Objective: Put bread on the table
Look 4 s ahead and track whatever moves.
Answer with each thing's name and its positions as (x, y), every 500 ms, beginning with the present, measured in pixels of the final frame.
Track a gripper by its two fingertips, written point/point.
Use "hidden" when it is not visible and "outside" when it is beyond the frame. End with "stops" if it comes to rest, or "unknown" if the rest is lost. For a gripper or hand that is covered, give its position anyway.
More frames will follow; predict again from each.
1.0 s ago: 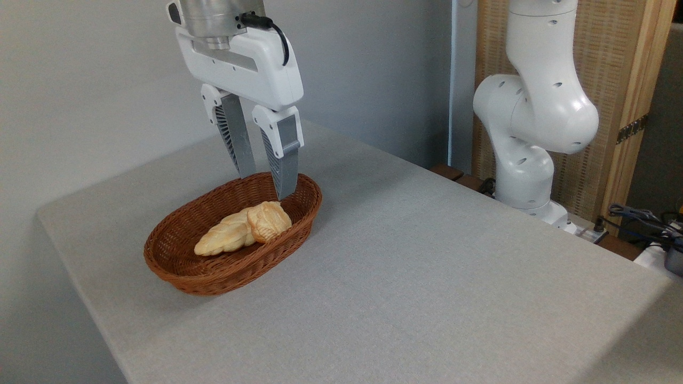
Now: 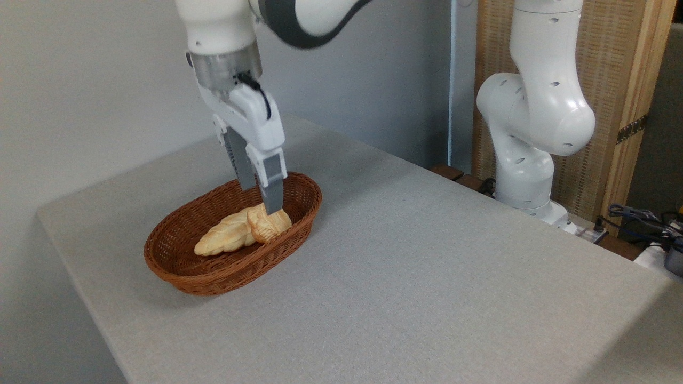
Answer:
round golden bread roll: (269, 222) (271, 221) (272, 221) (261, 213) (249, 207) (289, 254) (261, 289) (271, 290) (271, 290)
robot gripper: (246, 190)/(272, 214) (253, 198)/(274, 221) (259, 207)/(275, 227) (250, 202)/(265, 221) (236, 191)/(254, 211) (277, 227)/(300, 251) (274, 223)/(305, 251) (232, 179)/(264, 204) (237, 187)/(274, 211)

